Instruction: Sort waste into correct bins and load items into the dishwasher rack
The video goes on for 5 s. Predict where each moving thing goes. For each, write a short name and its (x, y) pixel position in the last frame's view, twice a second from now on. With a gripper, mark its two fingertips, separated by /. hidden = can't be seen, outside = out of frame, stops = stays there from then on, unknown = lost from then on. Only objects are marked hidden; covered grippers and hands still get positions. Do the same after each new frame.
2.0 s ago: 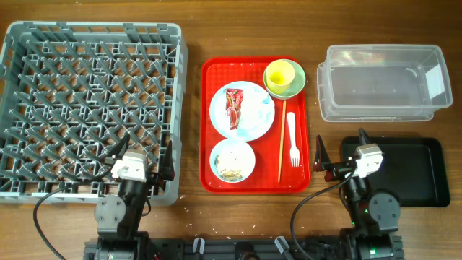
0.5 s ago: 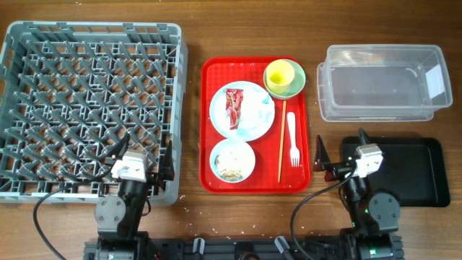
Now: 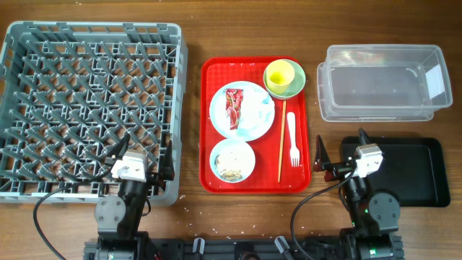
red wrapper: (234, 108) (234, 108) (234, 108) (234, 108) (234, 108) (234, 108) (238, 88) (352, 65) hidden (356, 78) (356, 78)
robot's right gripper: (319, 136)/(358, 129) (327, 148)/(329, 131) (250, 94)/(279, 93) (221, 105)/(241, 108) (226, 113)/(240, 117) (232, 118)/(234, 119) (238, 107)/(238, 107) (348, 70)/(350, 73) (288, 60)/(311, 71) (235, 115)/(256, 120) (242, 115)/(250, 117)

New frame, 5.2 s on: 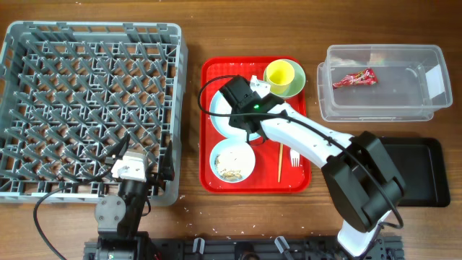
crumpled white napkin: hidden hidden (252, 112) (252, 112) hidden hidden hidden hidden (385, 82) stops
robot's right gripper: (247, 117)/(247, 117) (257, 83)/(257, 83) (388, 42)/(405, 62) (264, 68)/(294, 72) (232, 117)/(256, 123) (245, 113)/(257, 117) (264, 84)/(265, 84) (365, 42)/(391, 66) (246, 88)/(274, 89) (204, 125)/(233, 124) (262, 86)/(296, 96)

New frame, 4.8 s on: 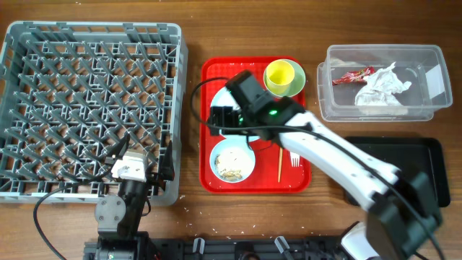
robot's left gripper: (129, 135)/(168, 142) (129, 135)/(168, 142) (129, 135)/(168, 142) (139, 132)/(178, 145) (189, 151)/(210, 193) (198, 111)/(212, 135) (240, 129)/(273, 152) (250, 151)/(263, 155) (252, 162)/(258, 163) (254, 166)/(255, 167) (261, 161)/(261, 161)
robot's right gripper: (209, 121)/(241, 122) (287, 98)/(320, 113) (324, 81)/(356, 102) stops

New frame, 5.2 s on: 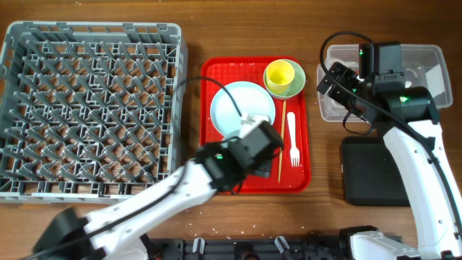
light blue bowl: (232, 152) (220, 137) hidden hidden hidden hidden (238, 157) (252, 152) (287, 143) (378, 134) (395, 148)
rice and food scraps: hidden hidden hidden hidden hidden hidden hidden hidden (287, 148) (379, 136) (398, 155)
robot's left gripper: (262, 155)/(262, 155) (237, 138)/(237, 138) (257, 159)/(257, 159) (241, 145)/(266, 149) (102, 141)/(142, 124) stops
robot's right gripper: (325, 79)/(358, 100) (325, 79)/(358, 100) (325, 79)/(358, 100) (325, 79)/(358, 100) (323, 79)/(354, 101) (203, 162)/(237, 154) (208, 156)/(224, 152) (222, 162)/(223, 161) (266, 136)/(266, 136) (380, 113)/(380, 113) (400, 127)/(400, 127)

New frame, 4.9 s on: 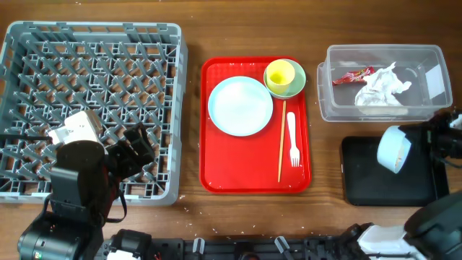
light blue bowl: (394, 149) (398, 145) (398, 142) (397, 141) (359, 144) (297, 151) (234, 158) (222, 160) (222, 160) hidden (222, 160)
rice and food scraps: (399, 152) (395, 164) stops
robot's left gripper: (100, 142)/(141, 125) (100, 142)/(141, 125) (100, 142)/(141, 125) (100, 142)/(141, 125) (100, 142)/(141, 125) (100, 142)/(141, 125) (100, 142)/(141, 125) (100, 142)/(141, 125) (173, 154)/(204, 146) (225, 165)/(258, 166) (232, 160)/(248, 162)
robot's right gripper: (400, 128)/(400, 128) (413, 129)/(413, 130) (417, 126)/(416, 126) (416, 126)/(416, 126) (396, 113)/(396, 113) (237, 130)/(238, 130) (223, 138)/(243, 138) (339, 74)/(371, 97) stops

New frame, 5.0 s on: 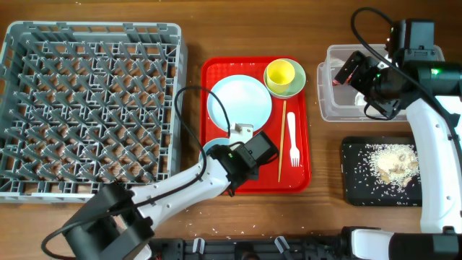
light blue bowl: (222, 160) (224, 157) (235, 147) (105, 51) (87, 57) (86, 71) (79, 72) (79, 76) (78, 85) (78, 93) (74, 99)
robot's left gripper: (232, 160)/(248, 162) (242, 163)/(250, 165) (257, 150)/(257, 150) (121, 46)/(121, 46) (81, 50)/(81, 50) (83, 65)/(83, 65) (46, 87)/(41, 80) (95, 38)/(95, 38) (66, 74)/(66, 74) (69, 89)/(70, 89) (48, 93)/(48, 93)

